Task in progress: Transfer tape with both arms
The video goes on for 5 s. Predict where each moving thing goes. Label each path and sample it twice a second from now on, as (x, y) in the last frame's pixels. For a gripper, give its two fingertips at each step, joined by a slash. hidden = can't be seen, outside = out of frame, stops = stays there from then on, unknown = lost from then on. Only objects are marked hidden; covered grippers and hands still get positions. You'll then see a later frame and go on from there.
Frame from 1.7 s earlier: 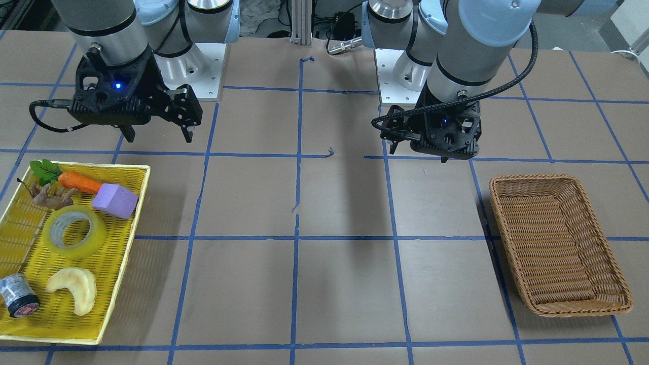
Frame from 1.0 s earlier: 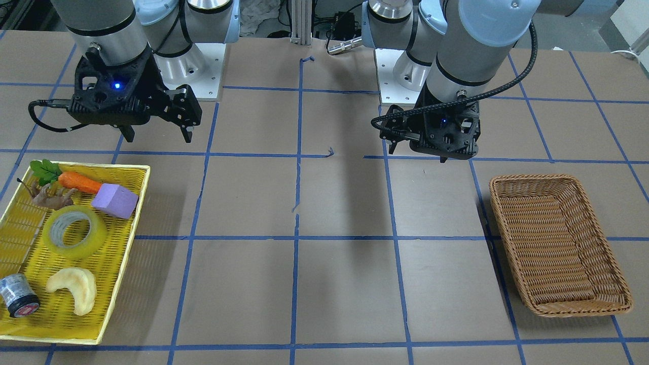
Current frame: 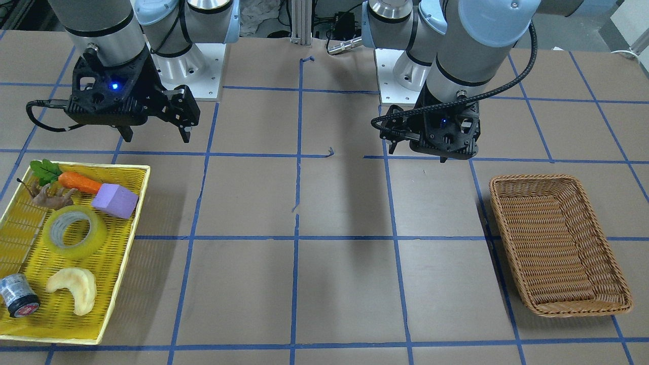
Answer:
yellow tape roll: (75, 231) (75, 231) (75, 231) (75, 231) (75, 231) (75, 231) (76, 230) (75, 229) (58, 236) (128, 234) (228, 229)
robot's right gripper: (186, 138)/(133, 138) (178, 140)/(126, 139) (172, 143)/(119, 141) (128, 164)/(75, 166) (71, 206)/(21, 213) (68, 226)/(24, 234) (74, 230)/(41, 236) (61, 233)/(50, 235) (35, 240)/(25, 242) (96, 251)/(85, 253) (208, 235)/(198, 236)

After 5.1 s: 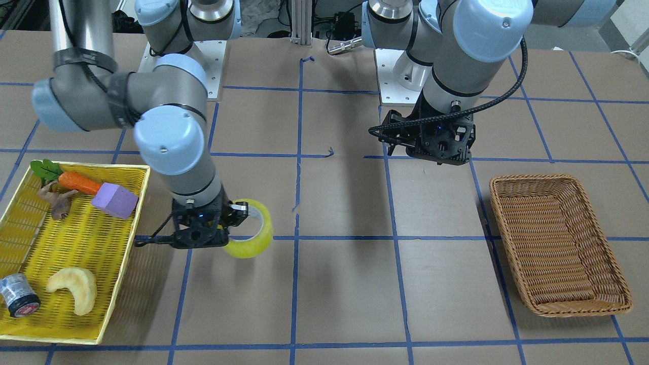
yellow tape roll: (246, 228) (264, 221) (281, 214) (299, 207) (299, 207) (299, 207) (299, 207) (299, 207) (300, 207) (301, 208) (325, 209)
robot's left gripper: (437, 161)/(392, 153) (437, 160)/(392, 152) (437, 161)/(392, 153) (438, 160)/(393, 153) (430, 160)/(386, 153) (385, 173)/(346, 167) (351, 185)/(314, 179) (339, 200)/(304, 195) (335, 212)/(301, 207) (323, 216)/(309, 213) (335, 219)/(327, 216)
robot's right gripper: (224, 230)/(214, 231) (280, 211)/(271, 212) (285, 206)/(277, 207) (295, 207)/(266, 210) (254, 191)/(208, 191) (186, 151)/(133, 150) (180, 141)/(126, 139) stops

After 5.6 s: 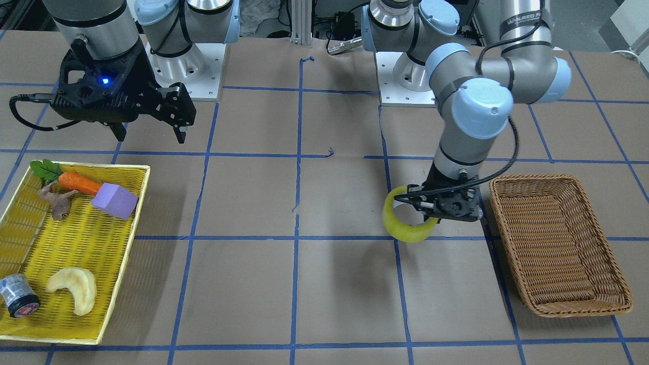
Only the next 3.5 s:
yellow tape roll: (410, 214) (479, 219) (549, 224) (559, 229) (554, 235) stops
robot's left gripper: (434, 220)/(425, 219) (529, 223)/(520, 222) (588, 229)/(578, 228) (582, 236)/(570, 235) (609, 244)/(565, 241) (530, 229)/(485, 224) (472, 190)/(424, 185) (462, 165)/(413, 158)

